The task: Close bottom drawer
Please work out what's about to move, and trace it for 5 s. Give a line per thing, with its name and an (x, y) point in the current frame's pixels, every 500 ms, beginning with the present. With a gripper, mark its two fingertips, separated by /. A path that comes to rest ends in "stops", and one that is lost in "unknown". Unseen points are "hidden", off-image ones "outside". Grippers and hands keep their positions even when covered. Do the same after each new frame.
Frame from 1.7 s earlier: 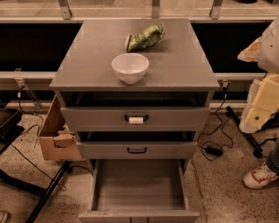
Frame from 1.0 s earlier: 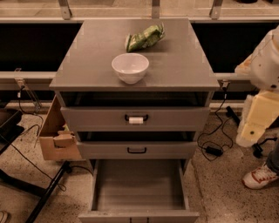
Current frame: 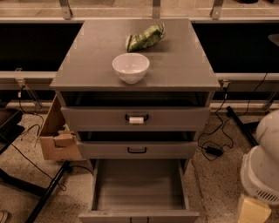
robot gripper with yellow fingers: (243, 221)/(245, 157) (240, 221)/(242, 171) outside outside outside outside outside outside outside outside outside

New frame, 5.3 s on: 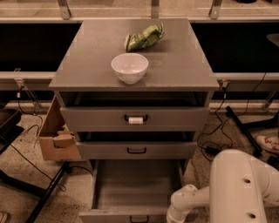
gray drawer with black handle: (139, 192) (139, 191) (139, 189) (139, 187) (138, 182) (138, 177) (138, 172) (138, 169) (138, 165) stops
robot gripper with yellow fingers: outside outside (170, 220)/(166, 217) (166, 218)/(163, 215) (162, 213)/(159, 210) (160, 207)/(157, 204) (158, 202)/(156, 199) (156, 191)/(153, 188) (153, 181)/(151, 178) stops

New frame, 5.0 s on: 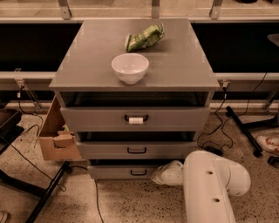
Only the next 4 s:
robot gripper with yellow fingers: (153, 181)/(151, 178) (152, 186)/(153, 175) (150, 191)/(155, 172) (150, 192)/(155, 172) (151, 185)/(154, 176) (157, 186)/(158, 181) (167, 189)/(167, 186) (176, 199)/(176, 196) (185, 210)/(185, 206)

